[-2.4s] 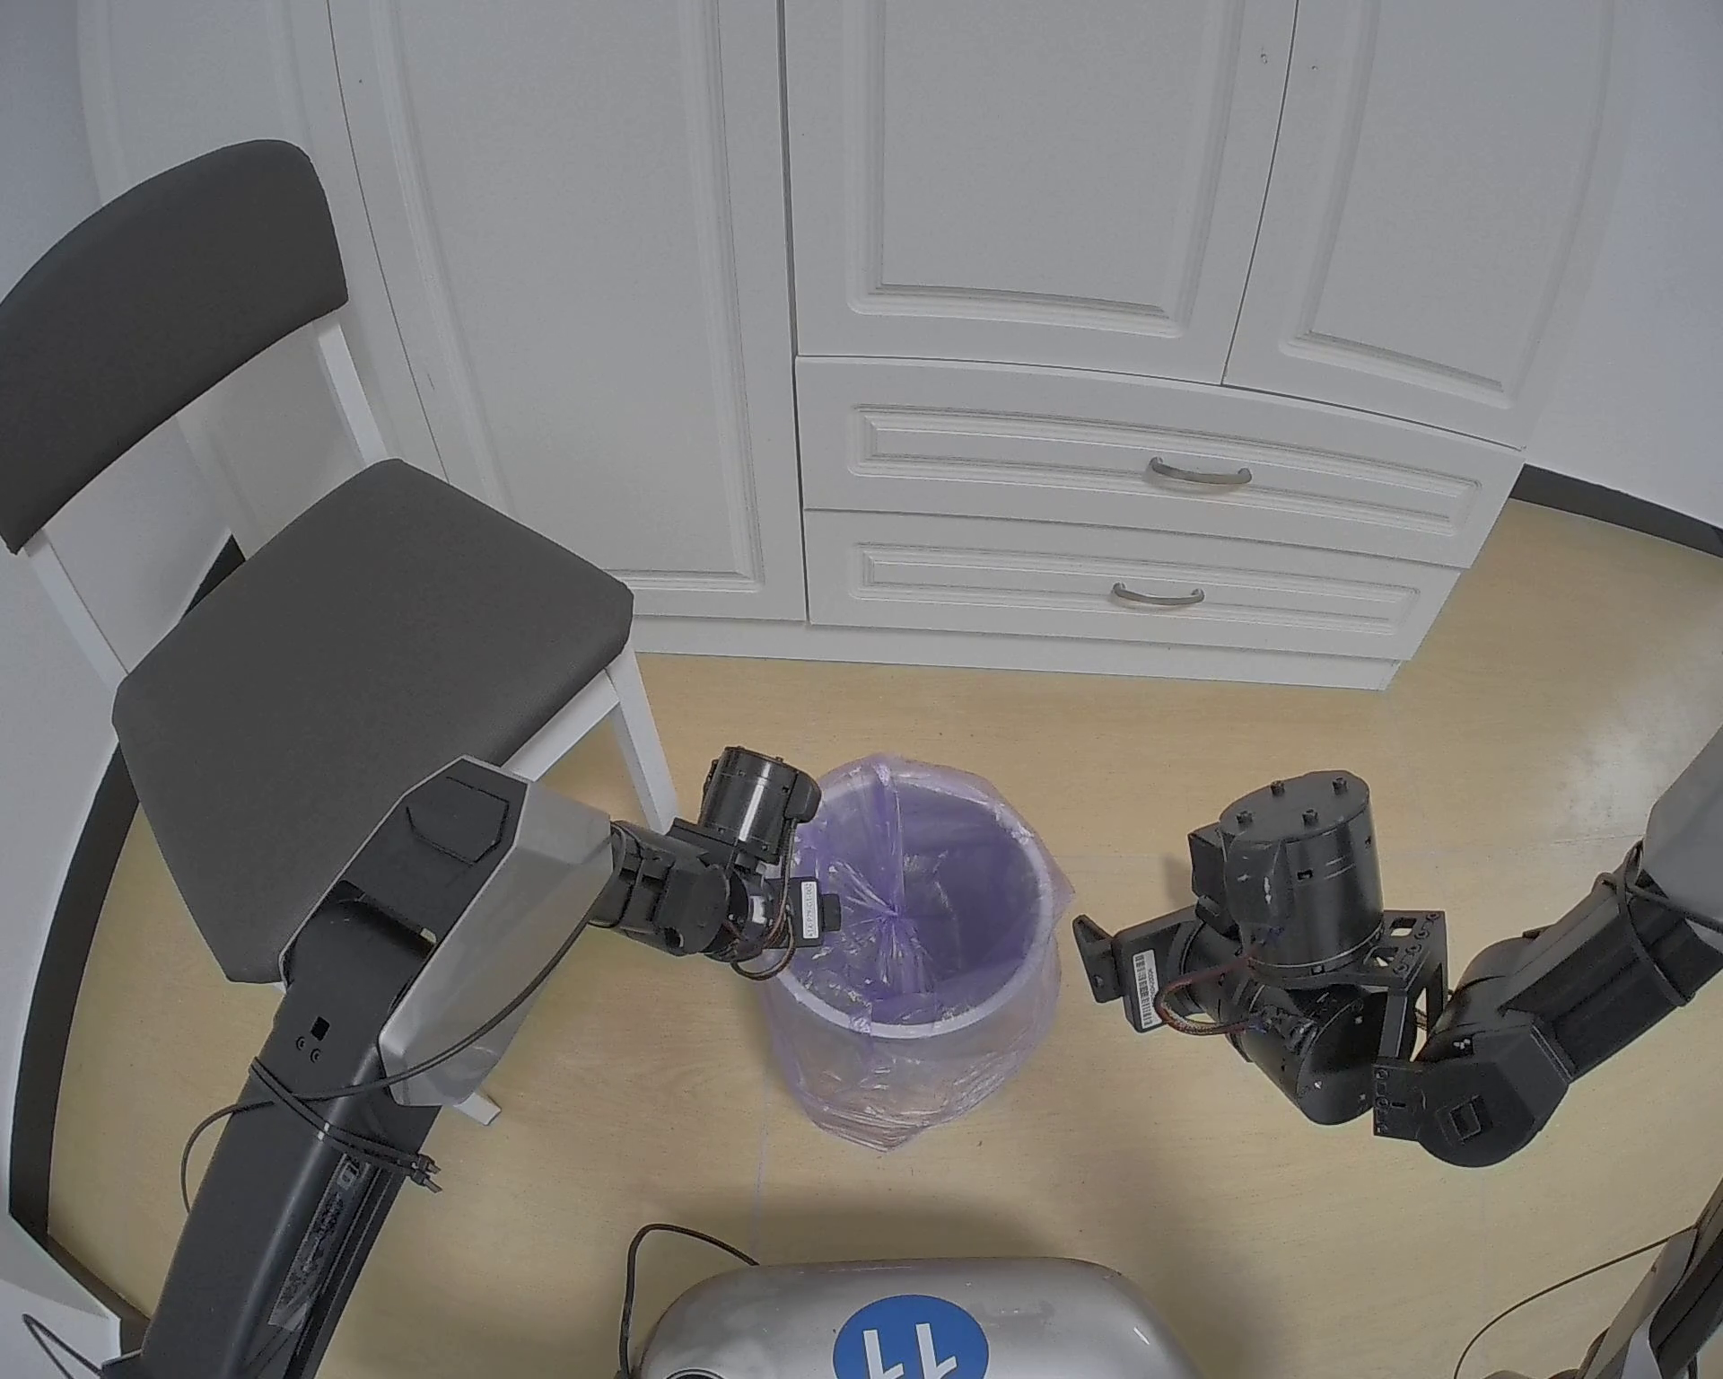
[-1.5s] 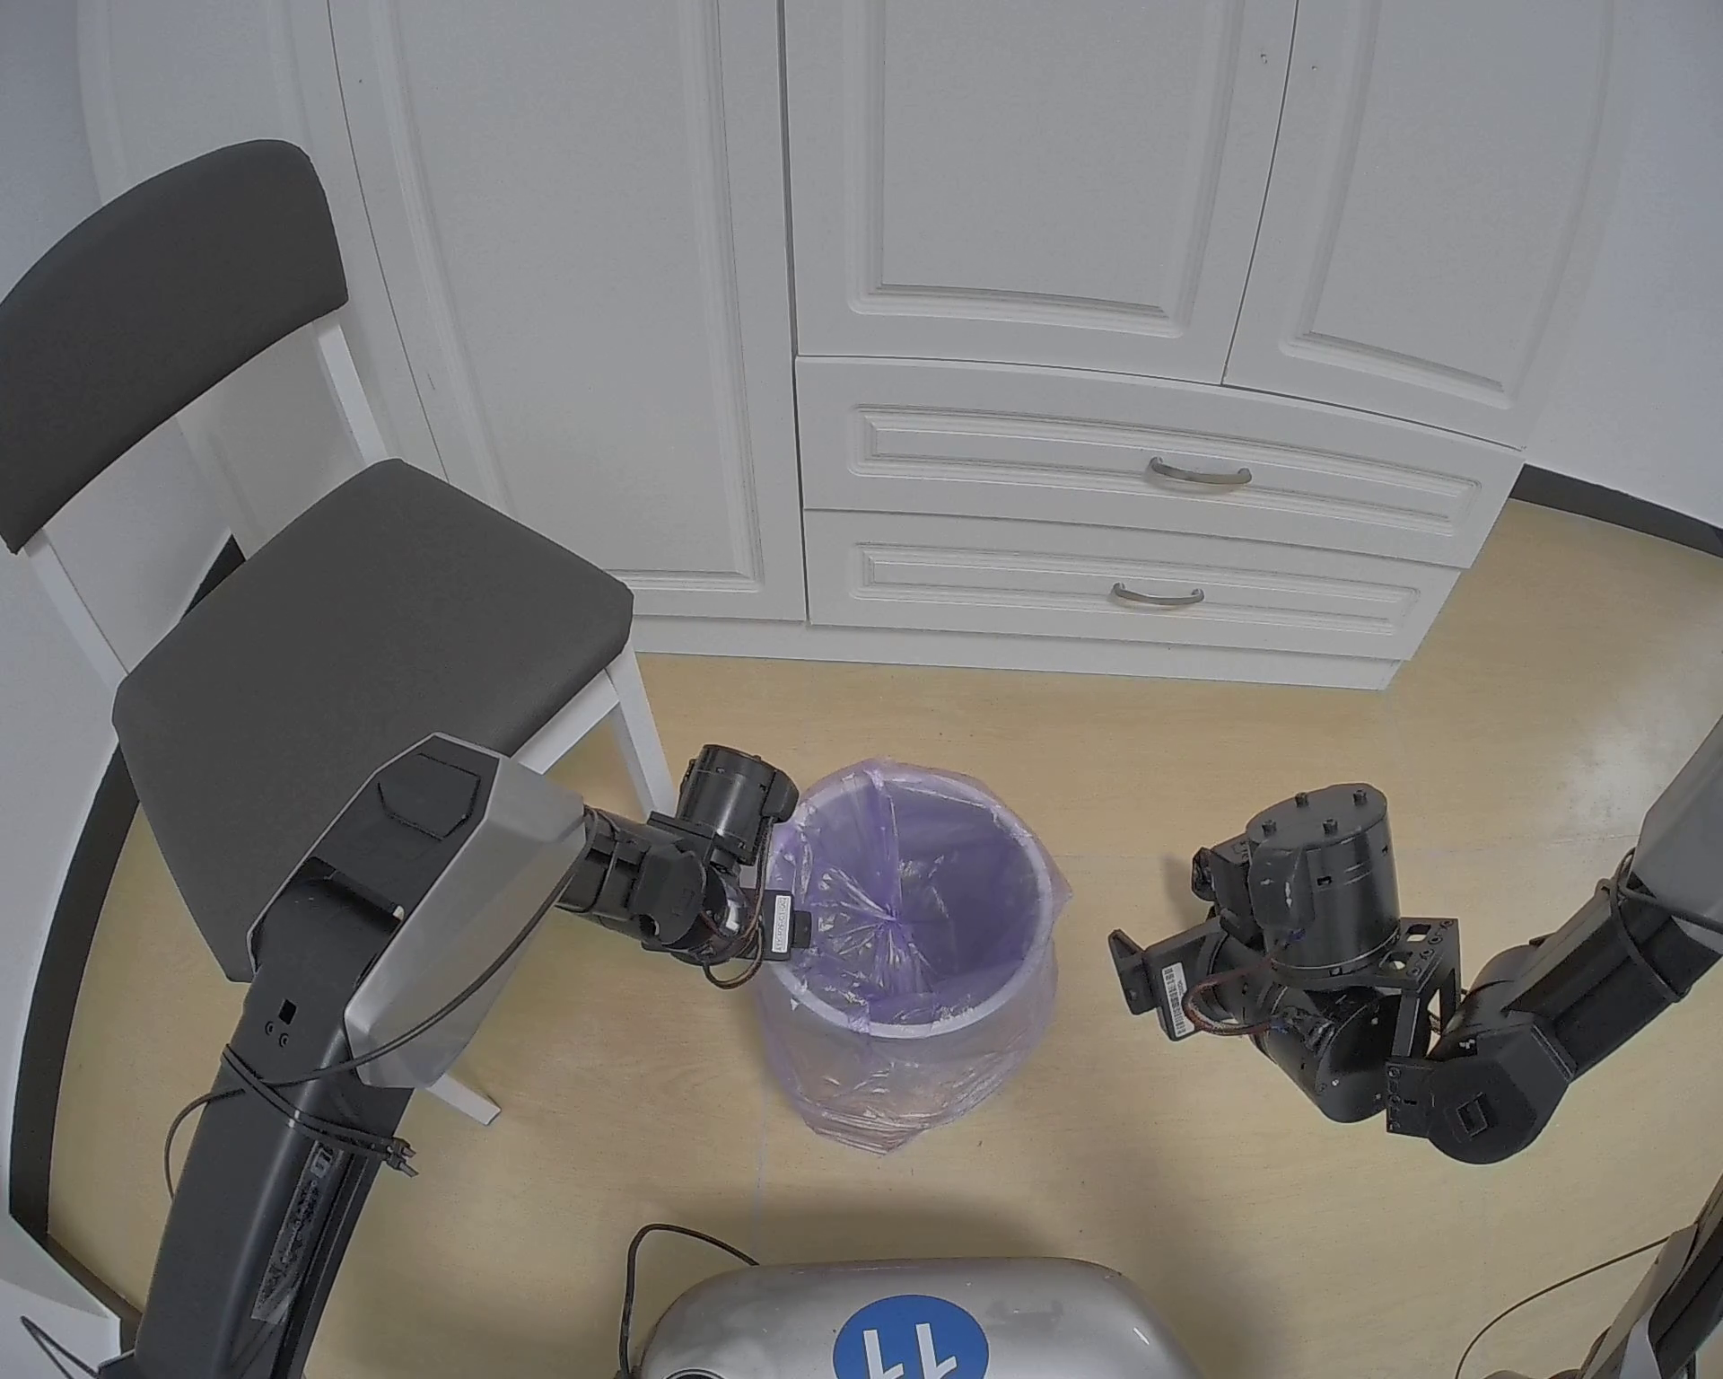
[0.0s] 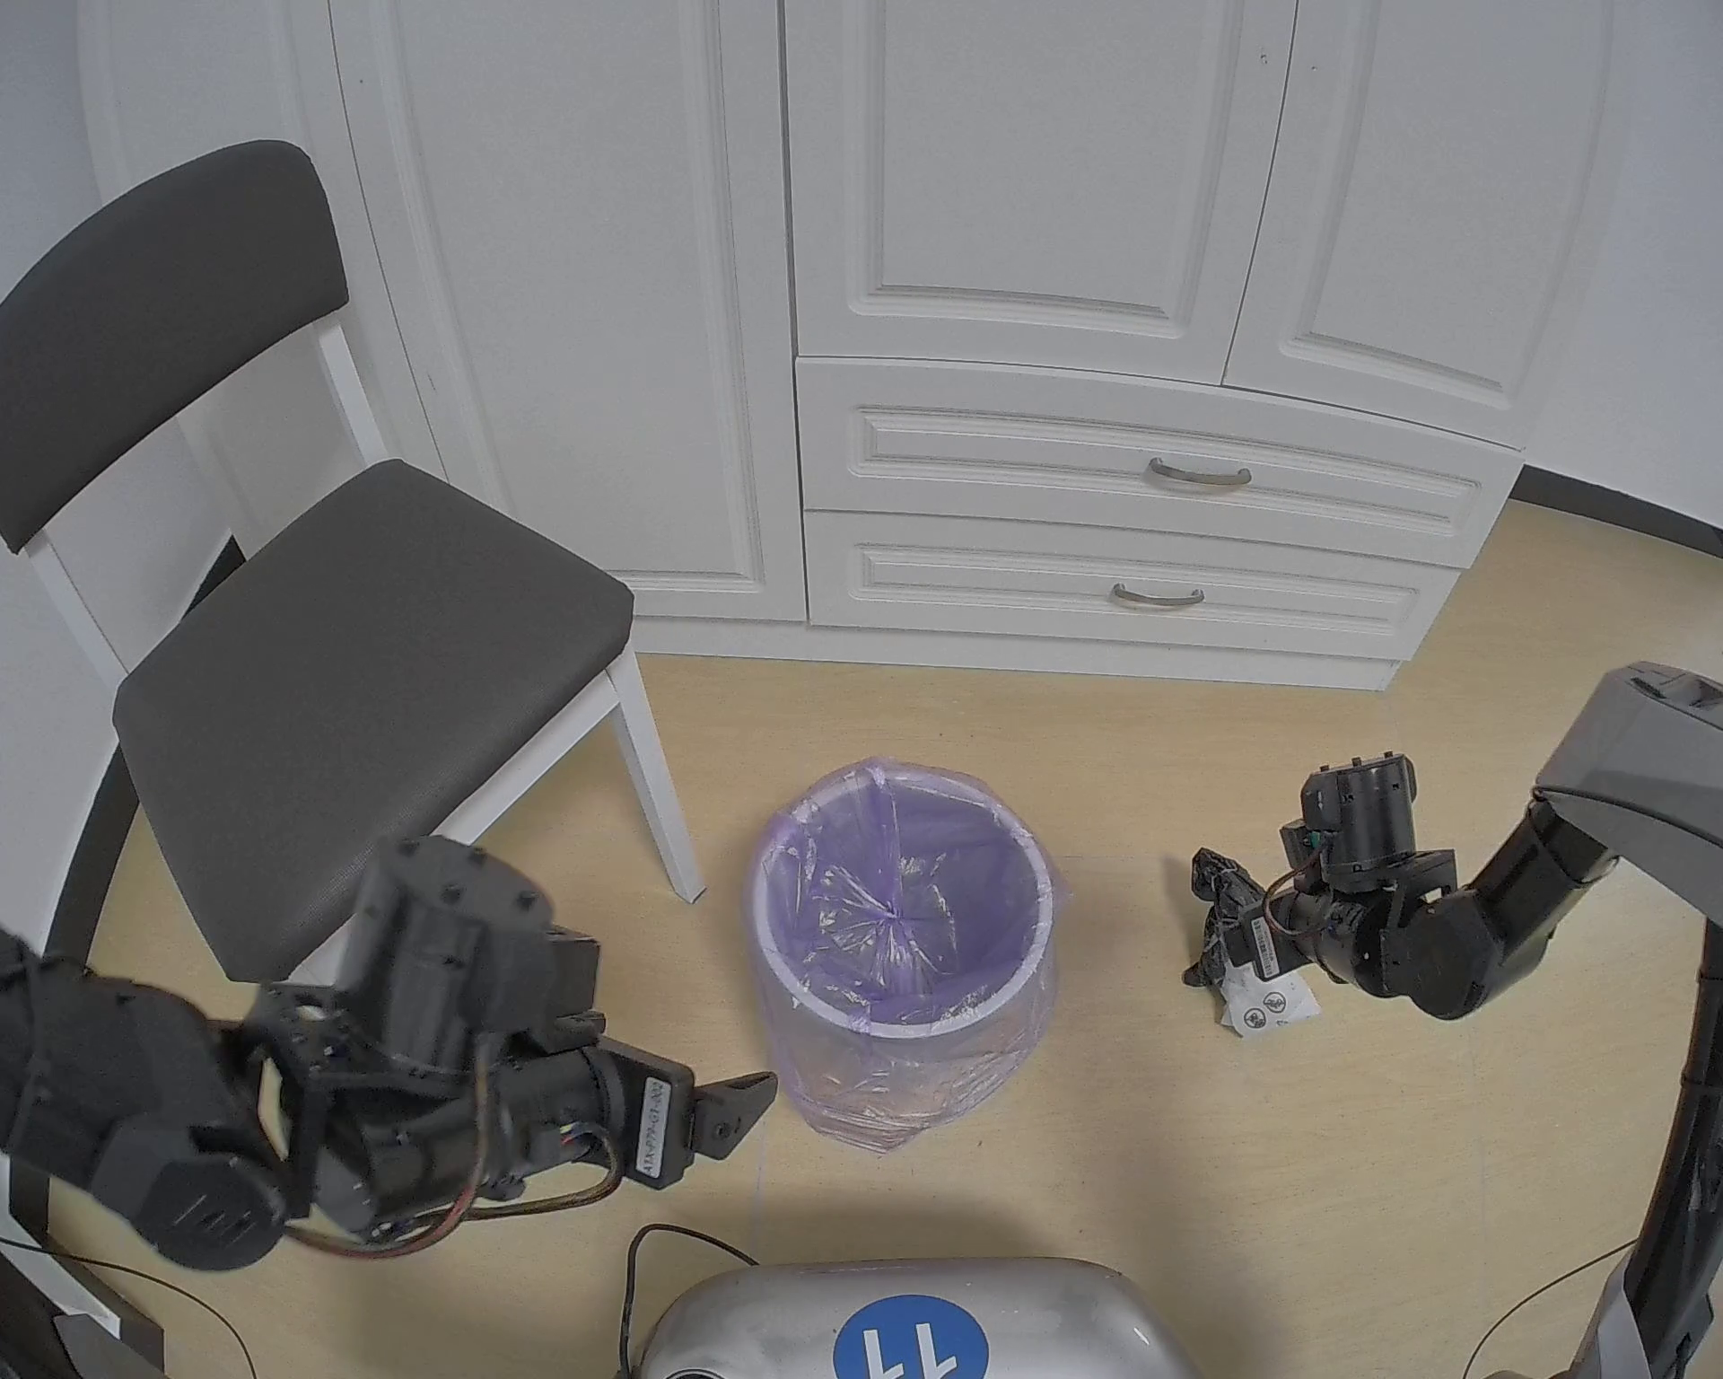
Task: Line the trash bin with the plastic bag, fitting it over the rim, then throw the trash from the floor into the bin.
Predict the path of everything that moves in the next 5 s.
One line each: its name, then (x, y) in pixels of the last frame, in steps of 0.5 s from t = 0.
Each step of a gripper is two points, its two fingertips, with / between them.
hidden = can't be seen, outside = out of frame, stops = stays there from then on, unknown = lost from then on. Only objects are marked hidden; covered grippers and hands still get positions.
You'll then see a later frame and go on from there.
crumpled black and white plastic trash: (1249, 945) (1249, 945) (1249, 945) (1251, 922) (1254, 884) (1257, 846) (1276, 673) (1258, 368) (1129, 295) (975, 425) (898, 568)
robot's left gripper: (603, 1026)/(766, 1082) (501, 980)/(664, 1050) (405, 936)/(562, 1035) (353, 894)/(504, 1003) (324, 876)/(476, 1000) (287, 826)/(441, 966) (225, 768)/(371, 918) (141, 697)/(267, 843) (104, 670)/(217, 808) (82, 653)/(194, 791) (65, 650)/(177, 792)
robot's right gripper: (1233, 924)/(1342, 875) (1197, 901)/(1294, 884) (1188, 940)/(1274, 937) (1200, 980)/(1270, 978) (1248, 979)/(1252, 979) (1271, 876)/(1276, 875) (1319, 721)/(1325, 720) (1350, 405)/(1359, 405) (1212, 301)/(1221, 304) (1050, 458)/(1059, 459) (978, 649)/(986, 648)

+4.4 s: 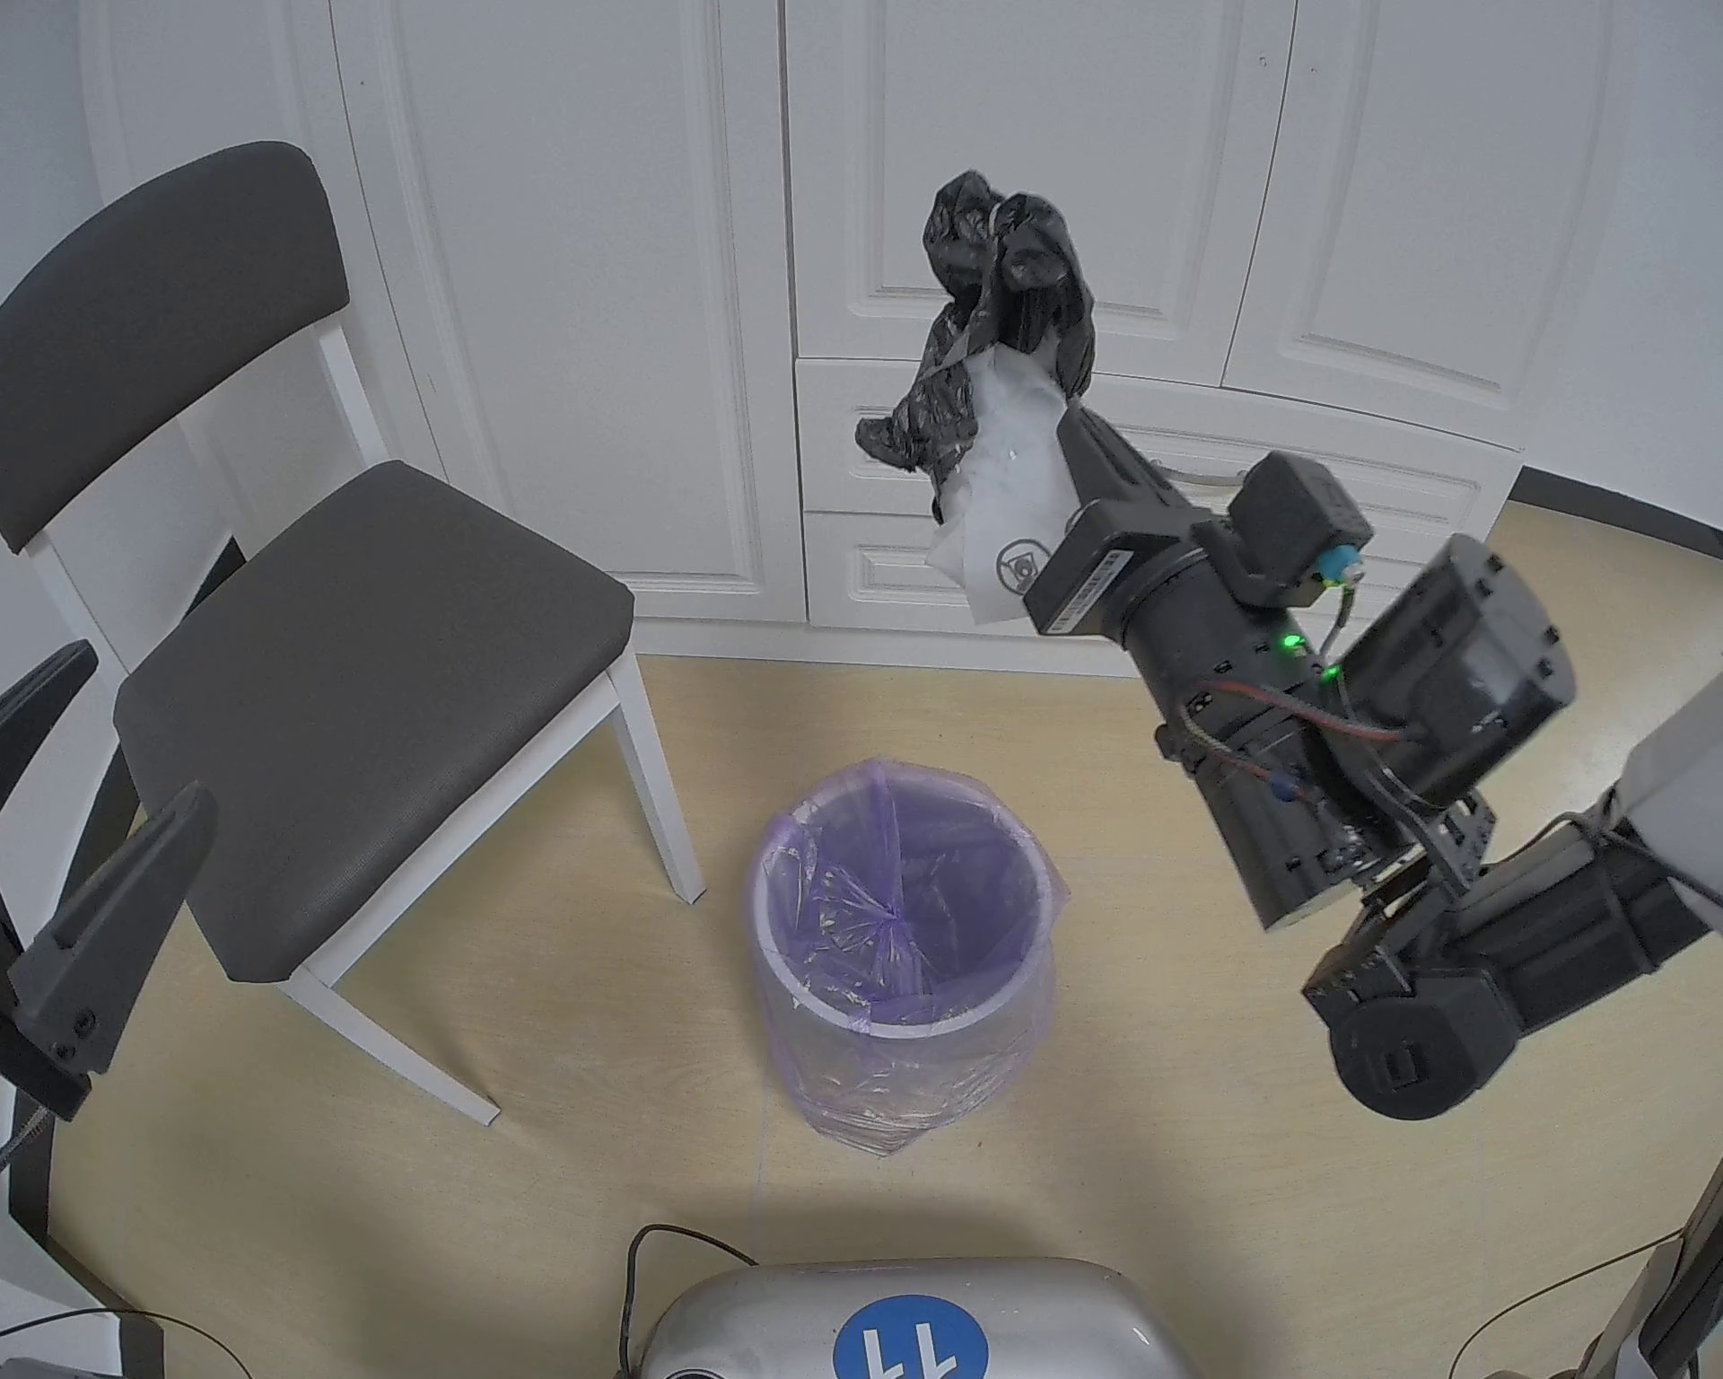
crumpled black and white plastic trash: (991, 396) (914, 539) (837, 682) (805, 797) (861, 910) (880, 910) (910, 951) stops
translucent purple plastic bag: (905, 951) (905, 951) (905, 951) (905, 951) (905, 951) (905, 937) (913, 913) stops
robot's left gripper: (87, 656)/(197, 793) (68, 652)/(179, 792) (58, 650)/(169, 798) outside/(62, 749) outside outside outside outside outside outside/(2, 784) outside/(20, 792)
robot's right gripper: (1068, 425)/(1077, 427) (990, 615)/(998, 614) (884, 718)/(891, 712) (844, 815)/(844, 807) (944, 884)/(939, 877) (1025, 725)/(1019, 719) (1026, 723)/(1020, 717) (1003, 732)/(998, 726) (1022, 759)/(970, 705) (1030, 840)/(961, 699) (1010, 849)/(1076, 726)

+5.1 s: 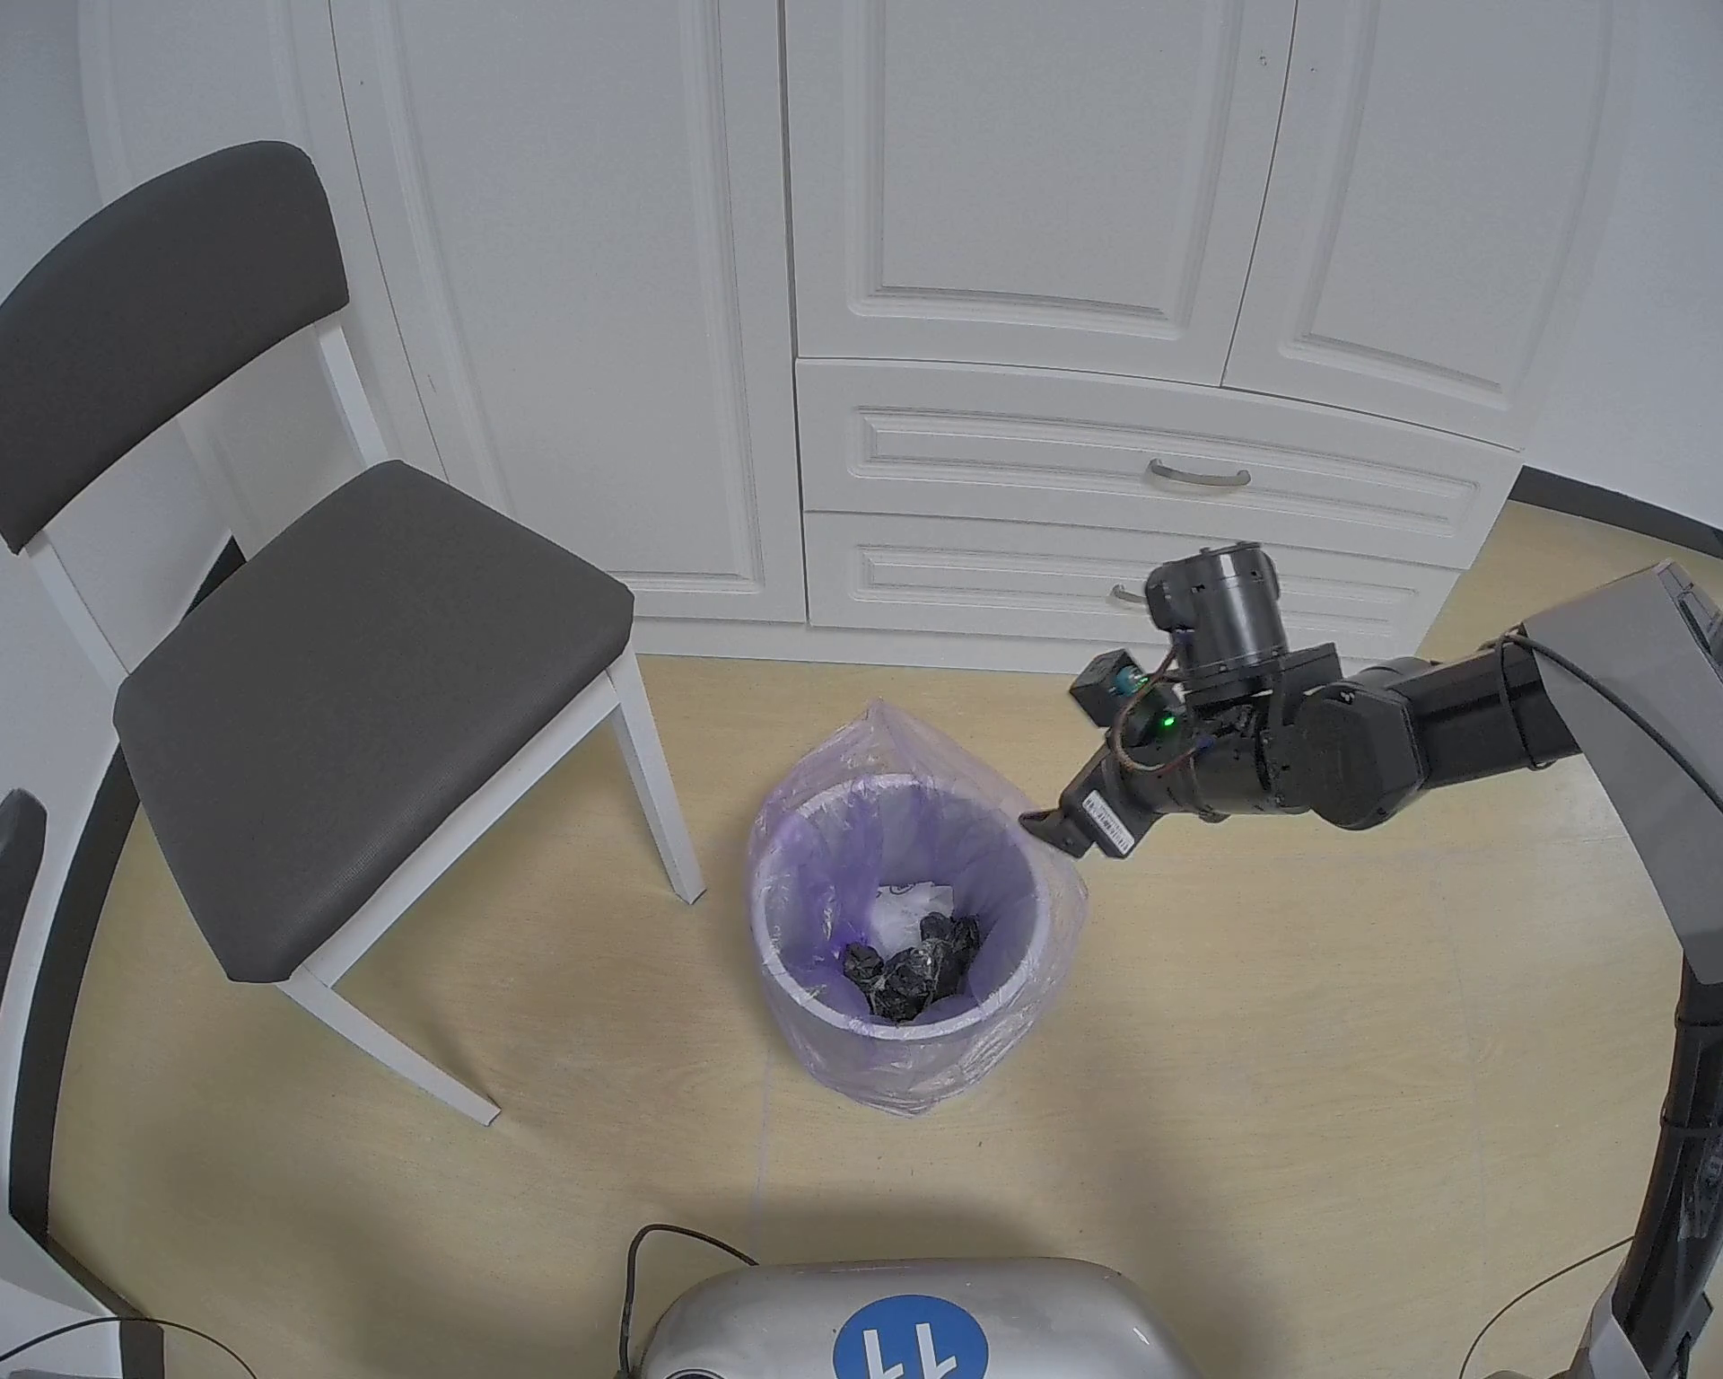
robot's left gripper: outside/(33, 798) (65, 662)/(184, 834) (164, 723)/(312, 840) (226, 519)/(386, 554) (381, 419)/(536, 404) (483, 387)/(625, 371) (492, 382)/(627, 365) (411, 397)/(549, 378) (215, 450)/(357, 416) outside/(111, 496) outside
robot's right gripper: (1030, 819)/(1117, 718) (1163, 649)/(1260, 675) (1205, 679)/(1296, 701) (1201, 704)/(1293, 721) (1222, 630)/(1318, 647) (1206, 489)/(1308, 513) (1202, 383)/(1306, 416) (1286, 413)/(1391, 441) (1484, 538)/(1580, 573) (1670, 589)/outside outside

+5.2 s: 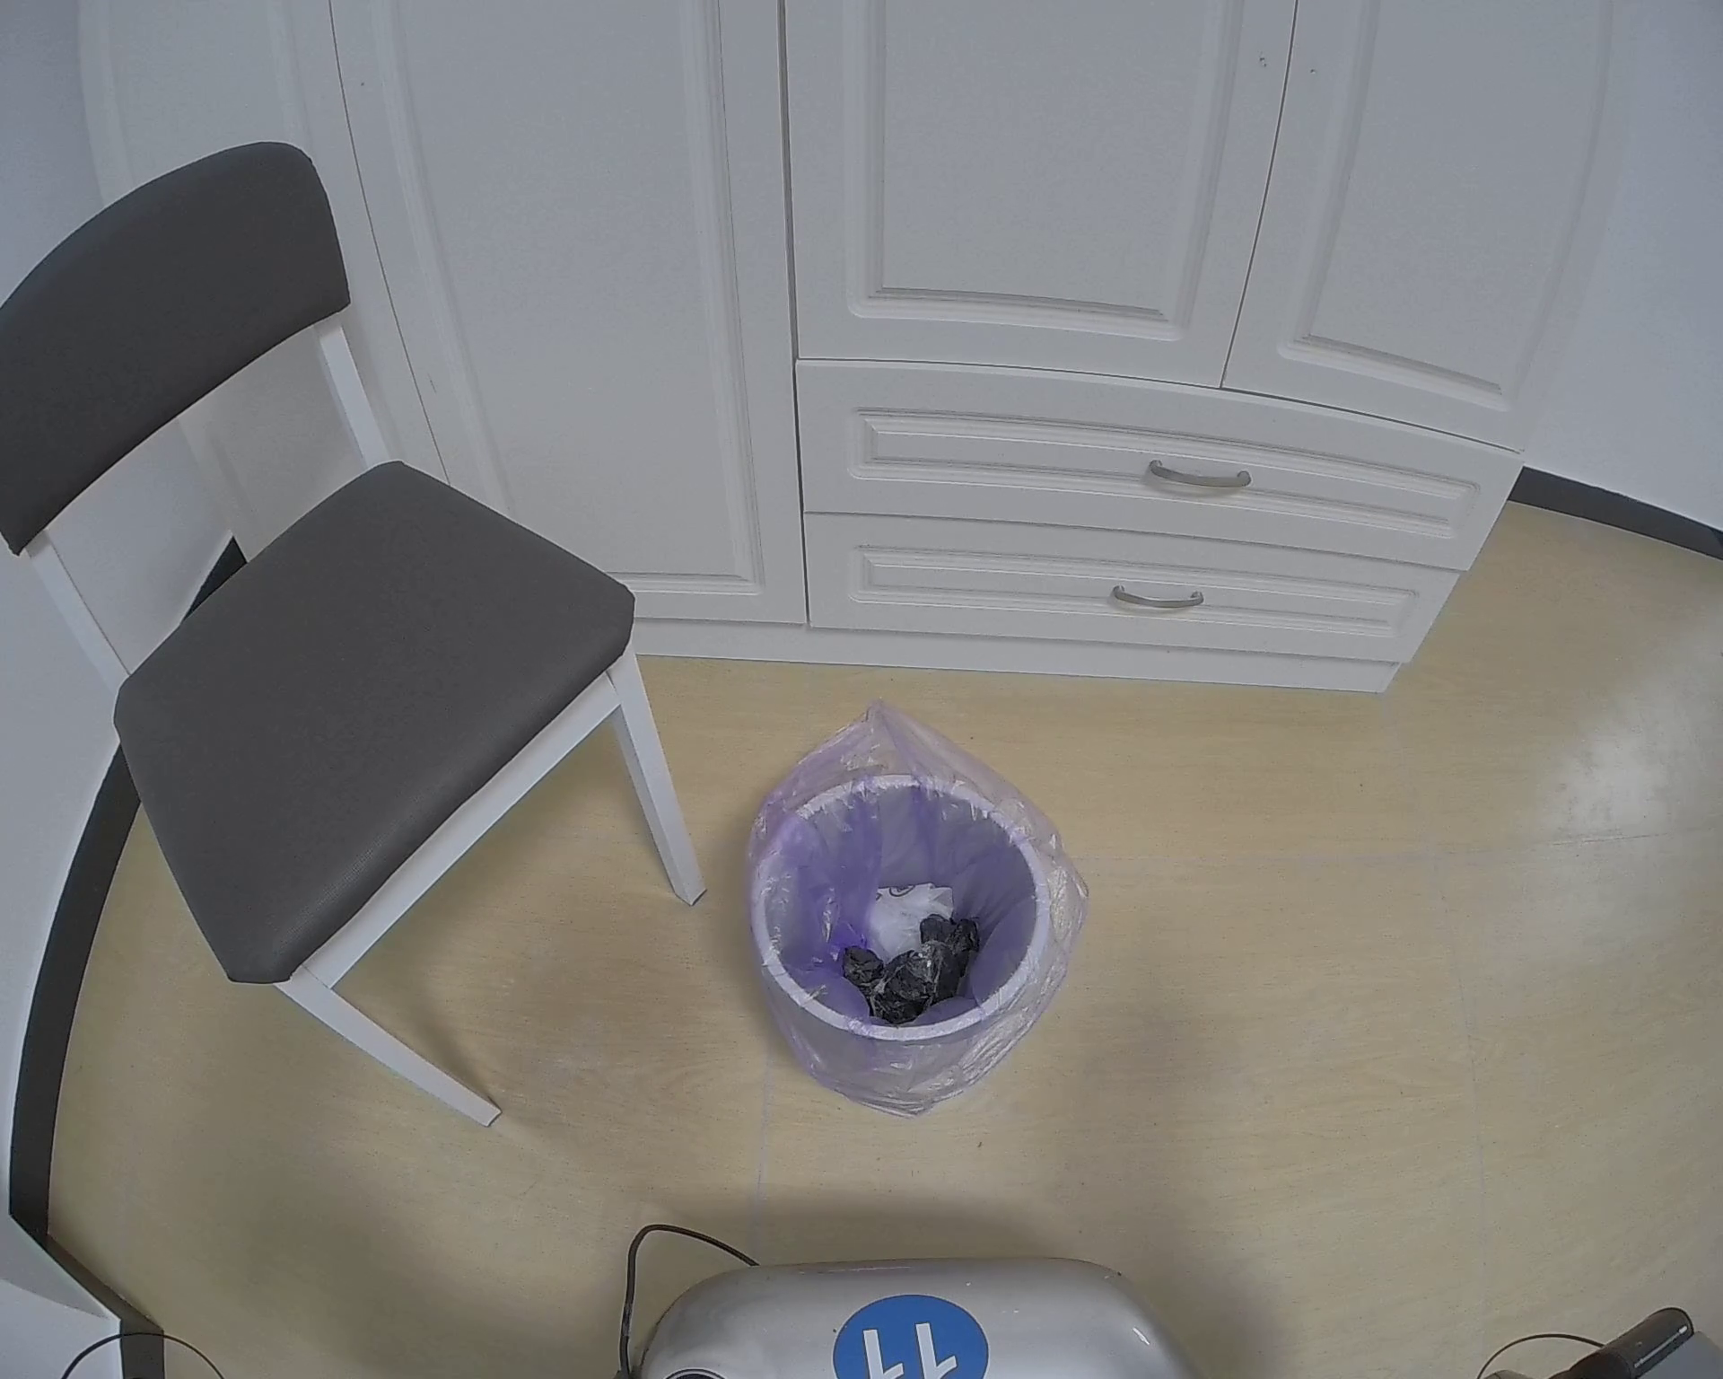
robot's left gripper: outside outside outside outside outside outside/(83, 1125) (30, 1135)/(147, 1176) (43, 1136)/(164, 1189) (81, 1157)/(207, 1225) stops
robot's right gripper: outside outside outside outside outside outside (1691, 1091)/outside (1691, 1086)/outside (1630, 1145)/(1721, 1085) (1602, 1176)/(1694, 1114) (1599, 1179)/(1691, 1116)

